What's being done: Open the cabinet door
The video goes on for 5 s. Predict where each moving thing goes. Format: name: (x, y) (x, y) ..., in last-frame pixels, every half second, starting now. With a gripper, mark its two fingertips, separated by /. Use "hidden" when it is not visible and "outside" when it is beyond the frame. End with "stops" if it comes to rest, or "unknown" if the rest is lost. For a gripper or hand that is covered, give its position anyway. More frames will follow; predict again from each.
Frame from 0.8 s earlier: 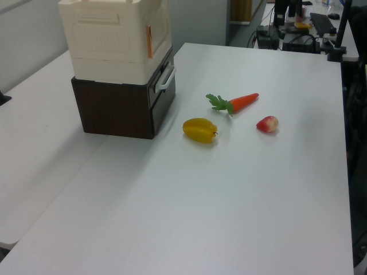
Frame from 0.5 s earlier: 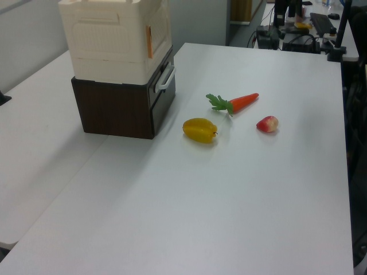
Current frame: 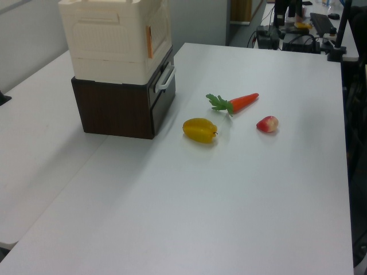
gripper: (292, 17)/(282, 26) (291, 18)/(281, 27) (269, 28)/(259, 34) (253, 36)/(244, 43) (220, 37)/(210, 44) (189, 32)/(177, 38) (168, 39)/(158, 47) (156, 36)/(149, 41) (146, 37)/(143, 39) (146, 38)/(144, 39) (156, 39)/(154, 41)

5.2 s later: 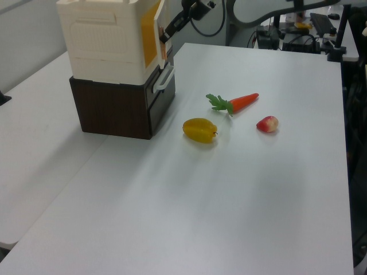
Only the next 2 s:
cream cabinet door with orange handle: (163, 30) (179, 30) (187, 29) (191, 28) (194, 27)
gripper: (164, 40)/(163, 41) (210, 44)/(209, 45) (254, 49)/(245, 58) (262, 40)/(250, 50) (264, 37)/(252, 47)

